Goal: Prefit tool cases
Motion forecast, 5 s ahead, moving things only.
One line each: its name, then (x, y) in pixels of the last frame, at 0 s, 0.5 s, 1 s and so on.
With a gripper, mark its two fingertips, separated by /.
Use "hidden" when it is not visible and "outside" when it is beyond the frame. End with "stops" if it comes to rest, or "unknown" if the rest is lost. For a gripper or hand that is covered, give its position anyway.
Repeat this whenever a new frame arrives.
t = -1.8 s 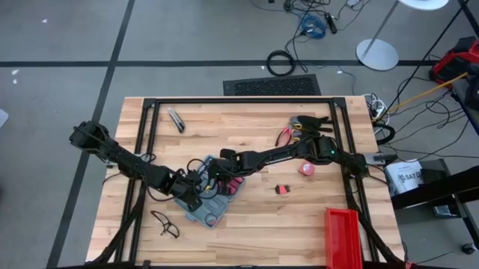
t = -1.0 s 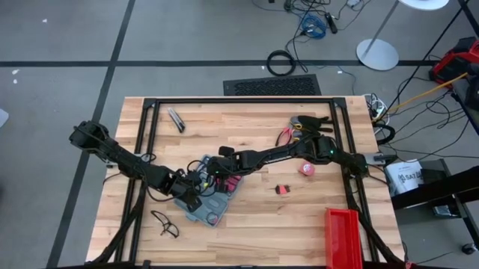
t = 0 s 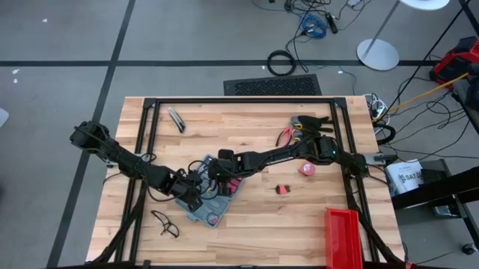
pink-handled screwdriver: (223, 182) (222, 180) (222, 176) (222, 173) stops
robot's right gripper: (215, 176)/(215, 176) (215, 172)/(215, 172) (216, 165)/(216, 165) (216, 160)/(216, 160) (215, 166)/(215, 166) (217, 159)/(217, 159) (218, 159)/(218, 159) (220, 161)/(220, 161) (221, 164)/(221, 164) (218, 161)/(218, 161) (226, 153)/(226, 153)

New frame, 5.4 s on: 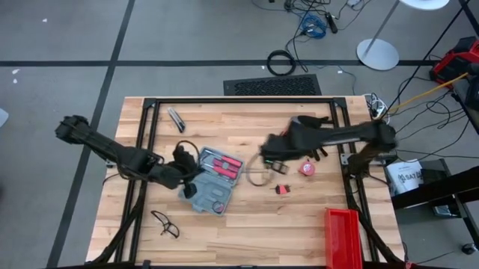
robot's left gripper: (205, 171)/(205, 172) (218, 153)/(219, 158) (242, 161)/(242, 167) (241, 160)/(242, 166) (241, 160)/(242, 166) (241, 160)/(242, 165) (215, 176)/(213, 181) (223, 190)/(222, 195) (233, 187)/(232, 192) (231, 180)/(231, 185) (243, 157)/(245, 162)
robot's right gripper: (283, 146)/(283, 146) (270, 181)/(272, 177) (281, 187)/(283, 184) (280, 186)/(282, 183) (276, 187)/(278, 184) (275, 183)/(275, 183) (269, 176)/(269, 176) (269, 181)/(269, 181) (271, 185)/(271, 185) stops

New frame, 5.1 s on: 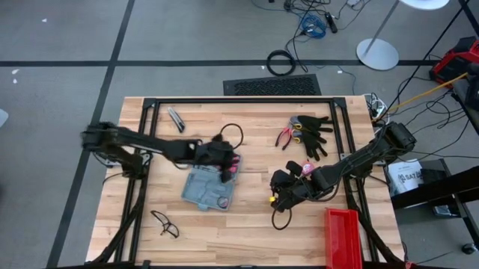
grey-blue tool case: (211, 179) (211, 179) (220, 177) (228, 175) stops
pink-handled screwdriver: (219, 166) (219, 166) (224, 163) (228, 161) stops
robot's left gripper: (238, 158)/(239, 163) (178, 169)/(179, 174) (187, 184)/(188, 189) (204, 186)/(206, 191) (202, 173)/(203, 178) (190, 144)/(193, 149) (189, 143)/(192, 148) (189, 143)/(192, 148) stops
robot's right gripper: (271, 184)/(271, 184) (268, 183)/(268, 183) (267, 183)/(267, 183) (259, 183)/(259, 183) (234, 191)/(234, 191) (226, 186)/(226, 186) (225, 190)/(225, 190) (229, 191)/(229, 191) (226, 193)/(227, 193) (226, 191)/(228, 189) (234, 188)/(234, 188)

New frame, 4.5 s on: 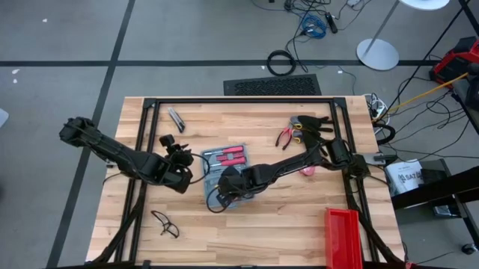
robot's left gripper: (188, 145)/(191, 150) (189, 147)/(191, 152) (188, 146)/(190, 151) (197, 163)/(198, 169) (211, 173)/(212, 178) (211, 174)/(212, 180) (211, 174)/(212, 179) (217, 161)/(218, 167) (210, 142)/(212, 148) stops
robot's right gripper: (226, 191)/(228, 189) (234, 188)/(234, 188) (234, 194)/(234, 194) (236, 198)/(236, 198) (236, 204)/(236, 204) (233, 199)/(233, 199) (230, 200)/(230, 200) (259, 156)/(259, 156) (292, 132)/(293, 132) (287, 137)/(292, 135) (286, 146)/(290, 144)

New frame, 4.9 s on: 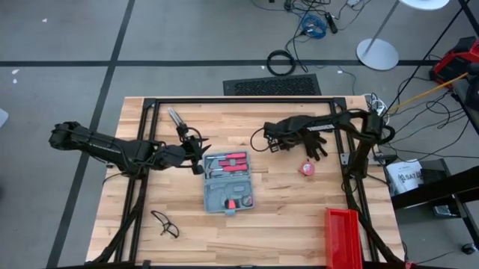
hex key set in pink holder: (231, 203) (231, 203) (231, 203) (230, 204) (226, 206) (223, 208) stops
robot's left gripper: (209, 140)/(211, 145) (209, 140)/(211, 146) (205, 140)/(207, 145) (198, 140)/(200, 146) (200, 142)/(202, 148) (200, 142)/(202, 148) (199, 144)/(201, 150) stops
robot's right gripper: (286, 144)/(290, 142) (285, 143)/(286, 143) (261, 158)/(262, 156) (242, 179)/(241, 177) (241, 183)/(241, 181) (236, 188)/(237, 181) (239, 177)/(239, 177) (240, 183)/(240, 183) (237, 188)/(237, 188) (236, 191)/(236, 191) (228, 199)/(228, 199)

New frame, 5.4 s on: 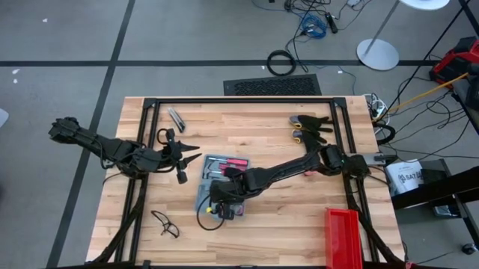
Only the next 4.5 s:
pink tape measure: (307, 169) (307, 169) (307, 169) hidden hidden hidden (278, 172) hidden hidden (278, 166)
robot's left gripper: (200, 149)/(201, 155) (200, 149)/(202, 155) (202, 150)/(204, 156) (211, 147)/(213, 153) (245, 152)/(246, 158) (248, 153)/(250, 159) (249, 157)/(250, 163) (260, 142)/(261, 147) (266, 144)/(267, 149) (265, 144)/(267, 149)
robot's right gripper: (220, 196)/(220, 196) (220, 191)/(220, 191) (286, 153)/(286, 153) (302, 172)/(304, 169) (322, 169)/(326, 166) (308, 168)/(311, 166) (281, 166)/(284, 163) (264, 183)/(266, 180) (280, 182)/(282, 180) (286, 174)/(286, 174)

